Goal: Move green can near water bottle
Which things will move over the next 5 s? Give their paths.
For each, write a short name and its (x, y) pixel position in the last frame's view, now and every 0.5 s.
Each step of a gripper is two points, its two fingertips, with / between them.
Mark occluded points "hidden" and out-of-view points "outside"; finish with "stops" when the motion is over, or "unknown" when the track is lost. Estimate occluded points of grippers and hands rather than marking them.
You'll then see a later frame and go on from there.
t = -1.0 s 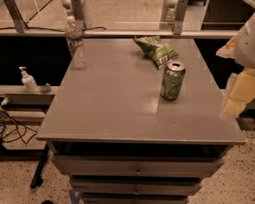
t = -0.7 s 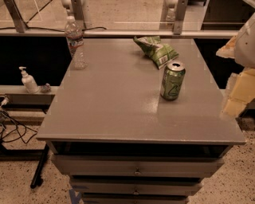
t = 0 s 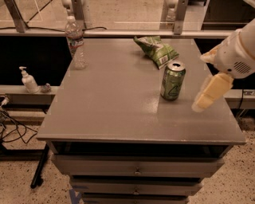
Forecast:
green soda can: (173, 81) (173, 81) (173, 81) (172, 80) (171, 76) (170, 63) (169, 59) (165, 56) (152, 48) (137, 42) (121, 40)
robot gripper with yellow fingers: (196, 108)/(202, 58) (181, 101)/(194, 60) (174, 93)/(186, 64) (170, 85)/(178, 68) (169, 78)/(175, 69) (167, 65)/(174, 57) (167, 61)/(173, 53) (163, 58)/(169, 51) (149, 51)/(155, 43) (134, 44)/(141, 37) (118, 42)/(124, 35)

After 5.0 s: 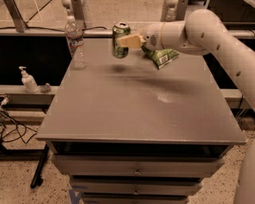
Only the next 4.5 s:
green soda can: (121, 40) (107, 45) (97, 49) (95, 52) stops
robot gripper with yellow fingers: (118, 42)/(124, 35) (104, 46)/(111, 40) (94, 51)/(100, 44) (91, 54)/(97, 47) (91, 56)/(97, 49) (91, 58)/(97, 48) (93, 61)/(98, 47) (111, 59)/(117, 43) (140, 51)/(148, 35) (155, 40)/(164, 23)

